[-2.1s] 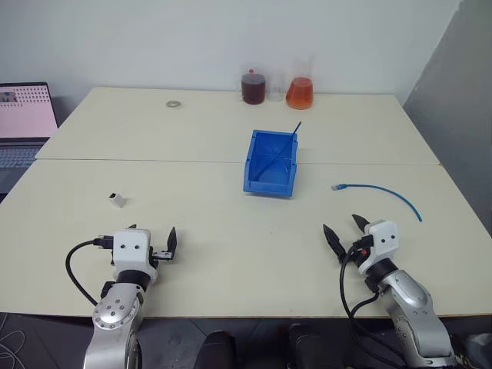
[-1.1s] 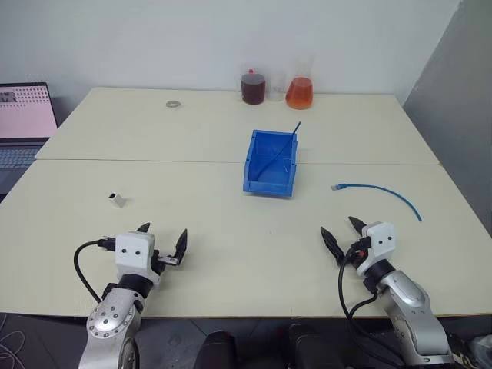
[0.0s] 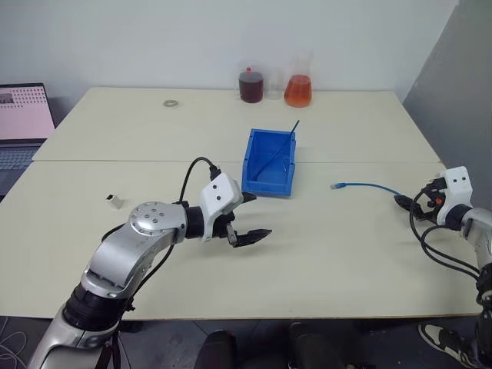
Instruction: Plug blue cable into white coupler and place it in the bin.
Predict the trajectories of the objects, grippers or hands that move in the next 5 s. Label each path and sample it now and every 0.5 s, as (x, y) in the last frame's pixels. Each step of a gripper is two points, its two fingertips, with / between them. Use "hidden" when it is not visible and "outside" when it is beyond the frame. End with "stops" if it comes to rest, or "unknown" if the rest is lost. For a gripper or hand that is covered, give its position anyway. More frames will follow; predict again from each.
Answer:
blue ethernet cable: (382, 190) (382, 190) (372, 194) (301, 223) (284, 228) (281, 231) (278, 234) (278, 234) (278, 234) (278, 234) (279, 229)
left gripper: (257, 198)/(272, 231) (261, 200)/(274, 234) (236, 205)/(249, 238) (187, 237)/(201, 267) (184, 241)/(199, 270) (188, 241)/(203, 270) (191, 241)/(207, 270) (208, 236)/(226, 262) (222, 238)/(238, 262) (228, 246)/(236, 260) (229, 246)/(232, 251)
right gripper: (394, 197)/(415, 187) (401, 203)/(408, 200) (405, 211)/(407, 208) (337, 232)/(338, 228) (318, 240)/(322, 230) (313, 249)/(321, 231) (307, 257)/(319, 231) (306, 273)/(313, 238) (303, 273)/(310, 236) (300, 270)/(307, 233) (295, 262)/(304, 226)

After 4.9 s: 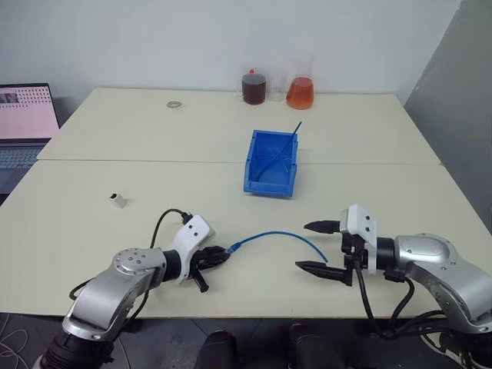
blue ethernet cable: (278, 233) (286, 213) (333, 182) (354, 176) (359, 170) (361, 168) (362, 167) (362, 171) (364, 168) (357, 178) (351, 176)
left gripper: (228, 250)/(231, 254) (234, 231)/(238, 236) (258, 217)/(260, 221) (268, 213)/(271, 218) (270, 212)/(273, 216) (271, 211)/(274, 215) (271, 211)/(274, 216) (271, 214)/(275, 223) (245, 224)/(257, 244) (178, 208)/(209, 216) (121, 202)/(161, 198)
right gripper: (295, 263)/(304, 226) (293, 257)/(304, 224) (284, 238)/(296, 217) (276, 218)/(289, 204) (271, 210)/(283, 200) (270, 207)/(279, 199) (272, 204)/(276, 200) (272, 211)/(276, 207) (282, 204)/(286, 201) (284, 210)/(288, 205) (281, 210)/(284, 204)

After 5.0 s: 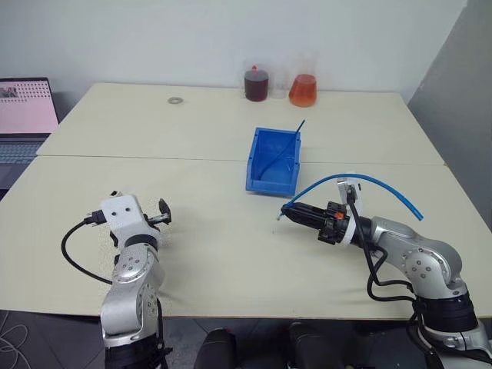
blue ethernet cable: (351, 176) (351, 177) (351, 177) (351, 177) (351, 177) (351, 177) (360, 184) (344, 202) (321, 219) (285, 242) (277, 257)
white coupler: (117, 201) hidden hidden hidden hidden hidden (187, 194) (222, 225) (234, 251) stops
left gripper: (121, 202)/(161, 198) (103, 214)/(138, 199) (107, 211)/(140, 194) (107, 209)/(135, 194) (112, 204)/(123, 198) (111, 206)/(121, 200) (182, 191)/(195, 194) (220, 220)/(227, 230) (234, 244)/(237, 259) stops
right gripper: (281, 210)/(284, 204) (281, 211)/(285, 206) (282, 211)/(285, 205) (283, 211)/(287, 205) (284, 211)/(288, 205) (283, 211)/(287, 205) (288, 216)/(291, 211) (274, 224)/(277, 218) (255, 229)/(259, 223) (236, 241)/(239, 234) (232, 247)/(235, 240)

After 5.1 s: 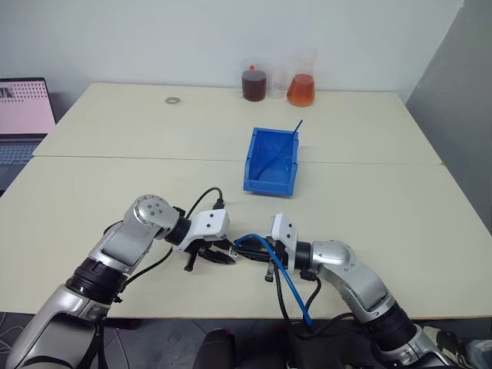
blue ethernet cable: (277, 260) (273, 264) (274, 268) (272, 268) (270, 269) (266, 269) (263, 271) (265, 272) (268, 272) (271, 270) (273, 263)

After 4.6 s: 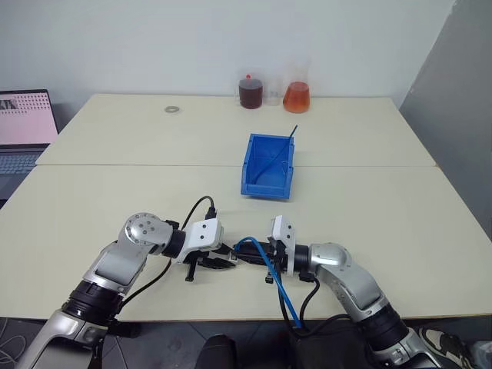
blue ethernet cable: (271, 268) (274, 262) (272, 263) (267, 269) (269, 272) (268, 274) (264, 275) (267, 276) (262, 276) (286, 205) (310, 134)
white coupler: (232, 258) (231, 258) (230, 258) (229, 258) (228, 258) (228, 258) (227, 259) (225, 260) (221, 262) (244, 211) (268, 161)
left gripper: (233, 251)/(236, 266) (232, 251)/(235, 266) (231, 250)/(234, 266) (230, 250)/(233, 265) (229, 250)/(233, 265) (228, 251)/(232, 266) (227, 251)/(231, 266) (225, 252)/(230, 268) (229, 250)/(232, 271) (219, 205)/(229, 232) (210, 159)/(229, 189)
right gripper: (231, 252)/(234, 245) (235, 243)/(238, 237) (233, 243)/(236, 237) (228, 251)/(231, 244) (228, 252)/(231, 245) (227, 253)/(230, 247) (225, 255)/(227, 248) (223, 258)/(226, 251) (220, 259)/(223, 252) (246, 205)/(249, 199) (272, 149)/(277, 144)

